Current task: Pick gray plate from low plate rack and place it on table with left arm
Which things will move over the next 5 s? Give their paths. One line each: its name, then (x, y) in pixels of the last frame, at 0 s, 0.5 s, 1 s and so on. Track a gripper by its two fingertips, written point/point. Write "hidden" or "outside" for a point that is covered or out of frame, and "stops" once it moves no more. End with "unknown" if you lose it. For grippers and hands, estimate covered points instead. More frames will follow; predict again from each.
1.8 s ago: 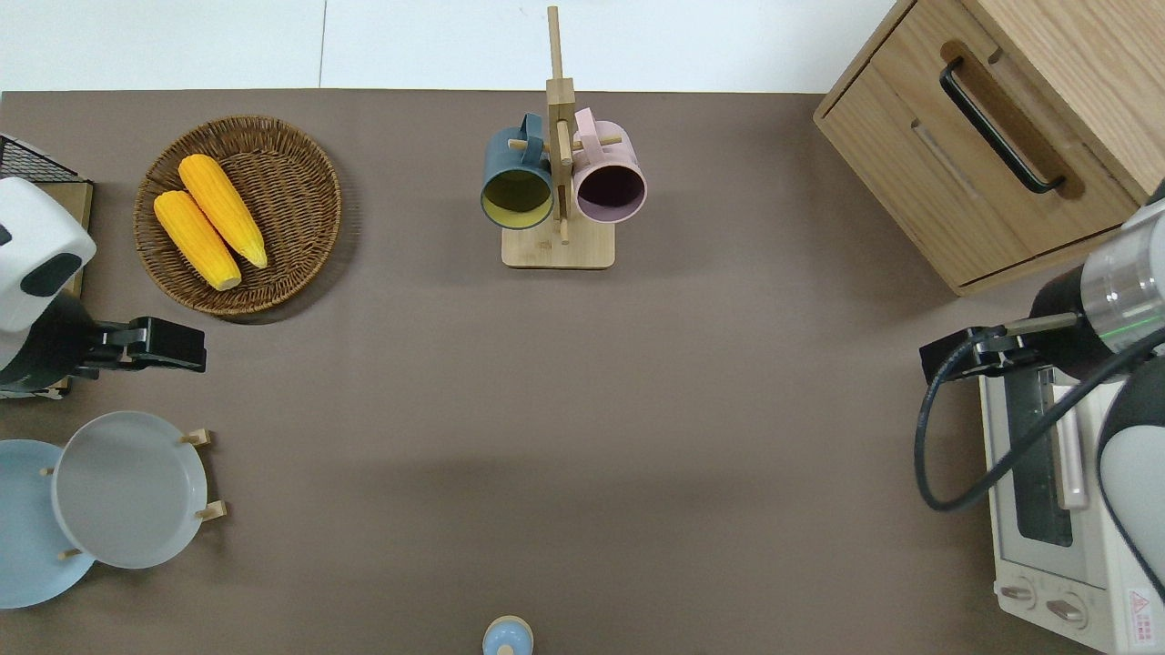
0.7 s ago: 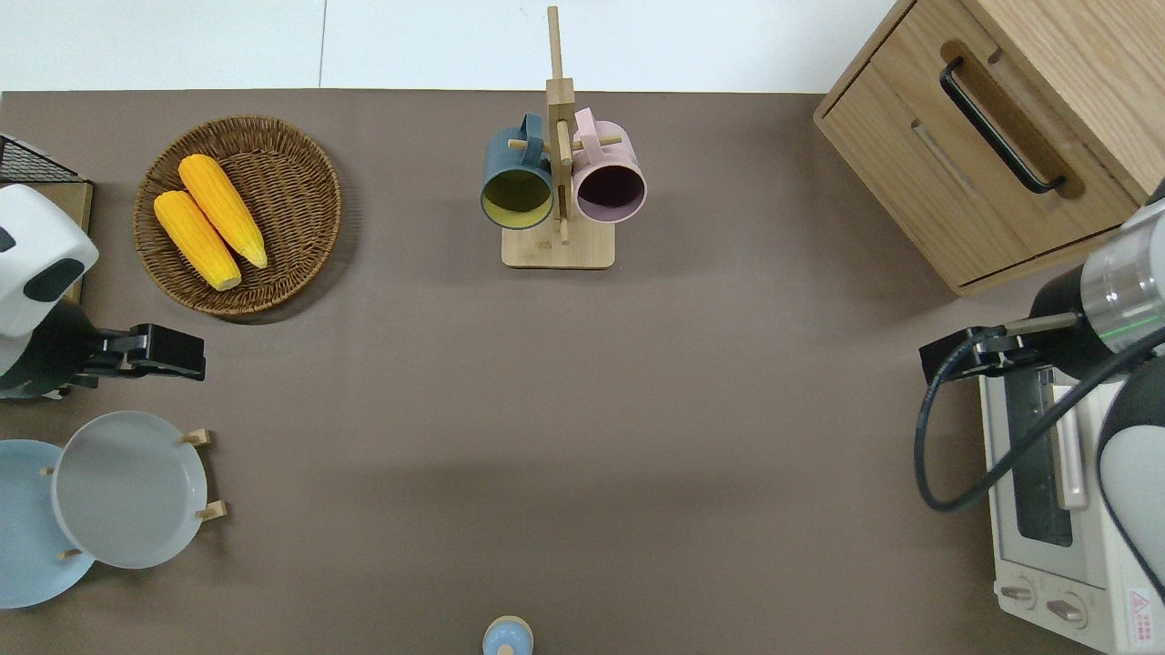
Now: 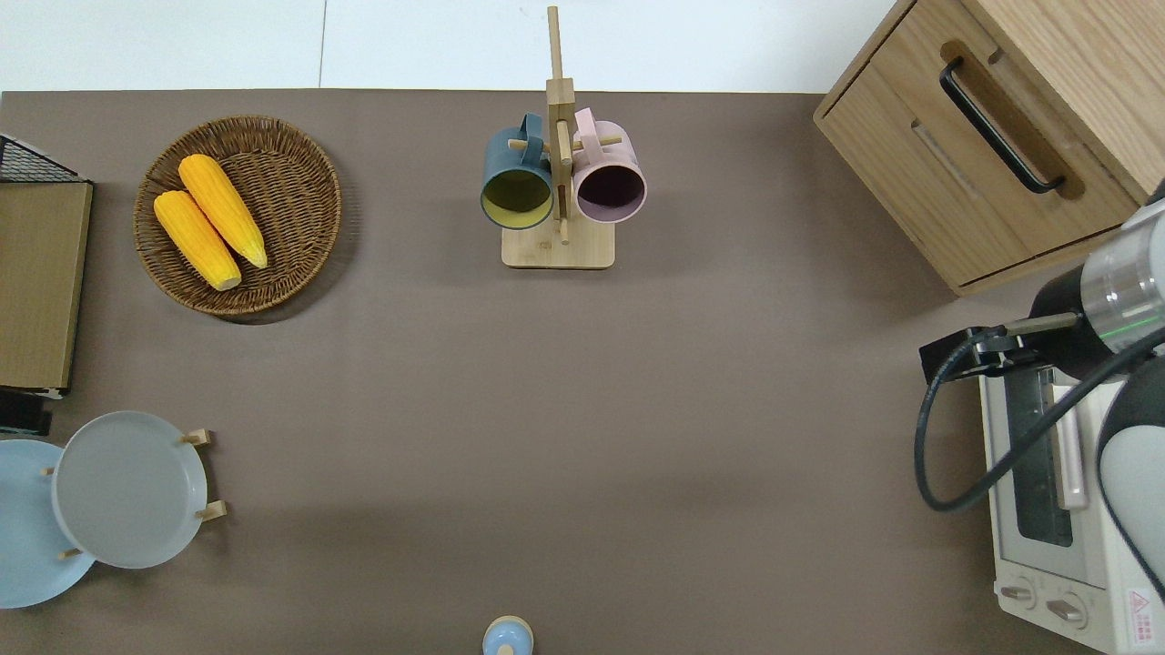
gray plate: (129, 489) (129, 489) (129, 489) (129, 489) (129, 489) (129, 489) (128, 493) (117, 491) (106, 489) (89, 488) (84, 489)
robot's left gripper: (45, 426)/outside (51, 461)/outside (81, 463)/outside (85, 478)/outside (84, 485)/(33, 489) (80, 489)/(55, 491) (66, 490)/(57, 491) (63, 489)/(54, 490) (39, 484)/(29, 486) (15, 482)/(5, 483) (3, 484)/outside

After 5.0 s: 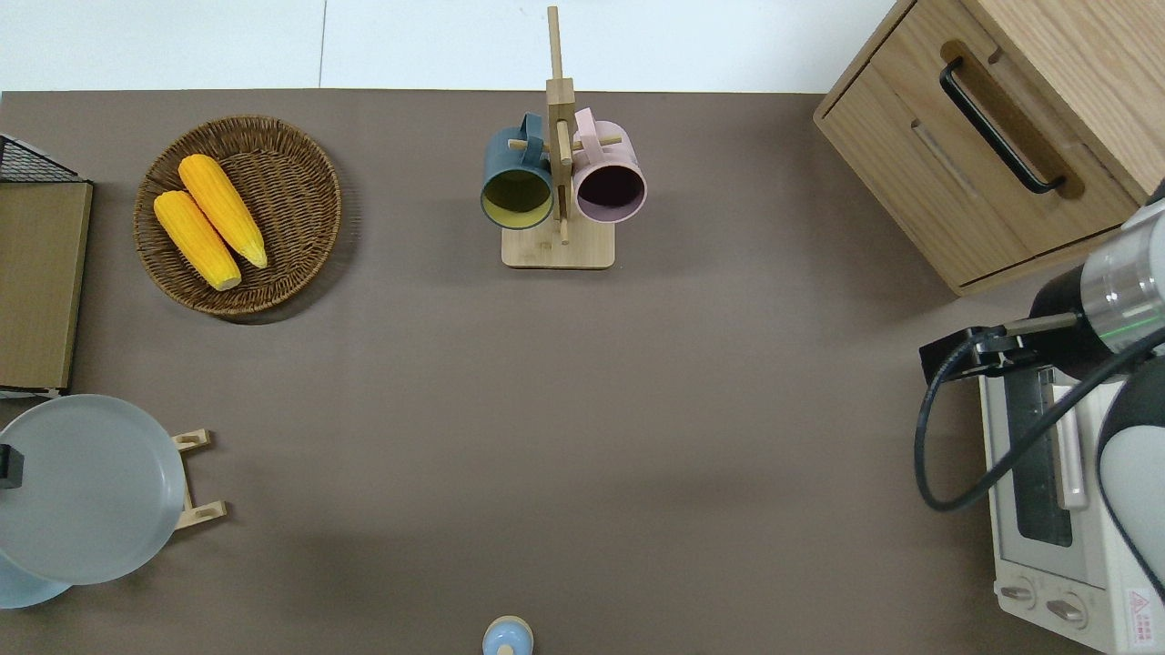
gray plate: (84, 489) (150, 483) (219, 470) (289, 458) (314, 455) (336, 454) (353, 454) (342, 458) stops
robot's left gripper: (3, 484)/outside (71, 483)/(59, 486) (154, 481)/(144, 484) (230, 460)/(221, 462) (278, 458)/(270, 461) (304, 460)/(296, 462) (307, 458)/(295, 462) (332, 447)/(263, 471) (316, 430)/(237, 454) (241, 404)/(144, 430) (192, 380)/(84, 403)

